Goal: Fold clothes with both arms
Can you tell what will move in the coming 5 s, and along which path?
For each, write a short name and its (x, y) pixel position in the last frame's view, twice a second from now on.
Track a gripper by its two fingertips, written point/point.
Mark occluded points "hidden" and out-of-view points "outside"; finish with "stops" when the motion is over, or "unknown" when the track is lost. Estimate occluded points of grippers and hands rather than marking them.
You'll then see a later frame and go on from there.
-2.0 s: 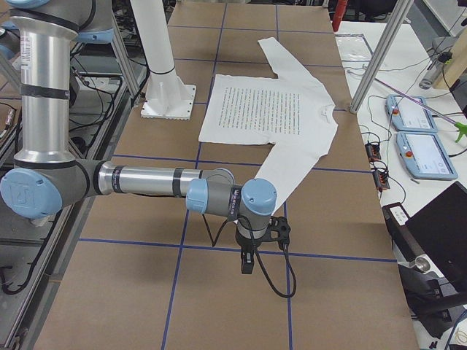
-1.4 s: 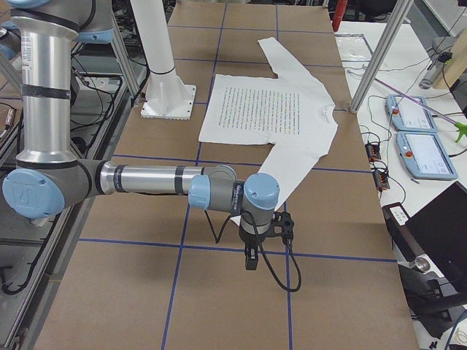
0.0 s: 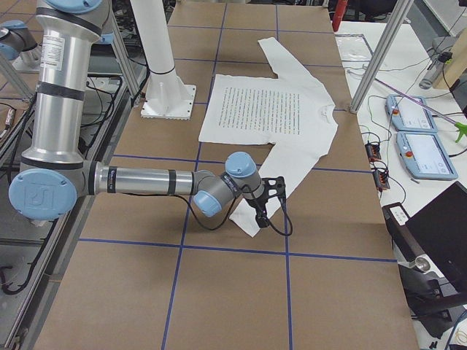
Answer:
white printed long-sleeve shirt: (277, 120) (277, 120) (277, 120) (277, 120) (277, 120) (278, 118) (278, 117) (277, 114) (276, 110) stops
robot's right gripper: (266, 203)/(267, 224) (255, 208)/(254, 226) (245, 217)/(244, 232) (243, 218)/(243, 230) (244, 222)/(243, 226) (251, 210)/(251, 211) (286, 165)/(286, 166) (309, 119)/(309, 119) (315, 89)/(315, 90) (302, 78)/(302, 78) (297, 73)/(297, 73)

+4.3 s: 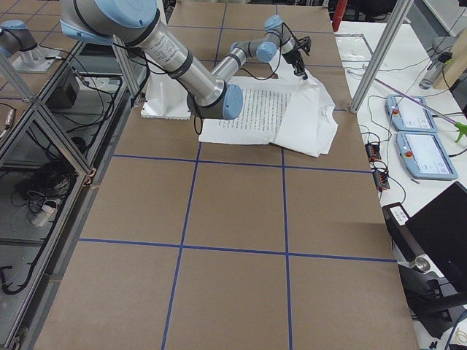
robot's left gripper: outside outside outside outside outside outside/(278, 7) (278, 20)/(274, 26) (269, 30)/(264, 36) (266, 36)/(261, 42) (264, 39)/(260, 44) (263, 41)/(261, 43)
robot's right gripper: (307, 79)/(307, 80) (297, 74)/(297, 74) (293, 67)/(293, 67) (288, 61)/(288, 63) (292, 63)/(292, 72) (304, 85)/(304, 96) (301, 116)/(305, 130) (293, 132)/(299, 147) stops

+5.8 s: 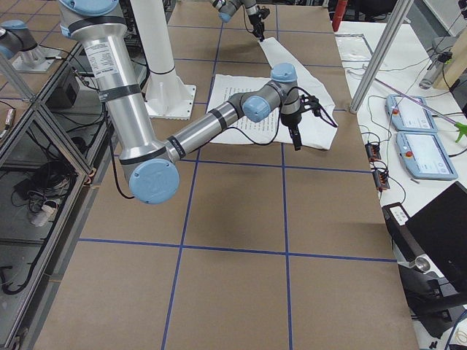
robot's left gripper: (263, 42)/(262, 42) (264, 41)/(261, 43) (263, 40)/(260, 43) (262, 40)/(259, 43) (262, 40)/(259, 44) (261, 42)/(261, 42) (265, 42)/(265, 42) (281, 44)/(281, 44) (300, 48)/(300, 48) (306, 59)/(306, 59) (287, 95)/(287, 95)

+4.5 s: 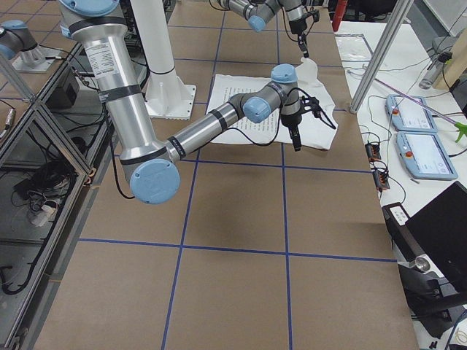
robot's left gripper: (307, 58)/(307, 58) (288, 94)/(288, 94) (272, 120)/(272, 120) (269, 121)/(268, 123) (282, 91)/(275, 97) (299, 54)/(289, 59) (302, 43)/(291, 49) stops
robot's right gripper: (293, 135)/(298, 150) (293, 135)/(298, 151) (293, 135)/(298, 151) (293, 134)/(297, 150) (293, 123)/(298, 137) (291, 108)/(294, 118) (276, 103)/(280, 110) (270, 109)/(274, 113) (266, 113)/(271, 116) (265, 115)/(269, 117) (271, 115)/(272, 115)

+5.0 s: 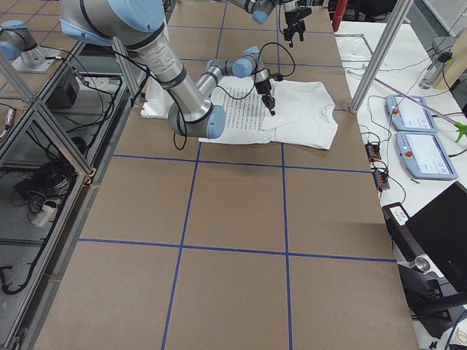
robot's left gripper: (301, 43)/(291, 48) (301, 42)/(292, 48) (301, 42)/(292, 48) (299, 41)/(290, 47) (277, 42)/(270, 47) (248, 59)/(244, 64) (231, 70)/(228, 76) (223, 72)/(220, 79) (221, 75)/(219, 80) stops
robot's right gripper: (272, 115)/(272, 115) (286, 129)/(286, 129) (286, 137)/(289, 139) (283, 125)/(290, 132) (261, 123)/(263, 136) (230, 123)/(227, 137) (221, 124)/(218, 138) stops

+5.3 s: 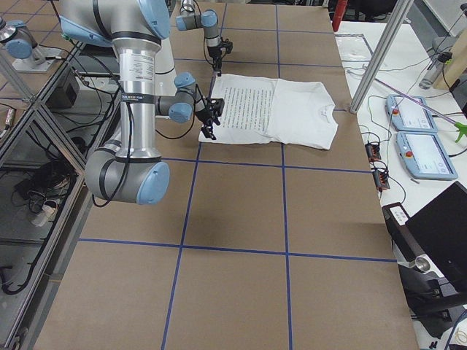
white printed long-sleeve shirt: (270, 112) (270, 112) (270, 112) (270, 112) (270, 112) (265, 110) (258, 109) (258, 109) (268, 112) (273, 114) (275, 115)
robot's left gripper: (220, 77)/(220, 77) (224, 74)/(223, 75) (225, 73)/(225, 74) (225, 73)/(225, 73) (225, 73)/(225, 73) (225, 72)/(225, 72) (214, 51)/(214, 52) (225, 45)/(224, 45) (253, 51)/(253, 51) (267, 58)/(267, 59) (281, 64)/(281, 64)
robot's right gripper: (219, 126)/(215, 139) (210, 127)/(205, 140) (206, 135)/(202, 143) (204, 136)/(201, 144) (203, 138)/(201, 142) (203, 135)/(203, 135) (192, 117)/(192, 117) (210, 104)/(210, 104) (252, 104)/(252, 104) (278, 119)/(278, 120) (293, 131)/(293, 131)

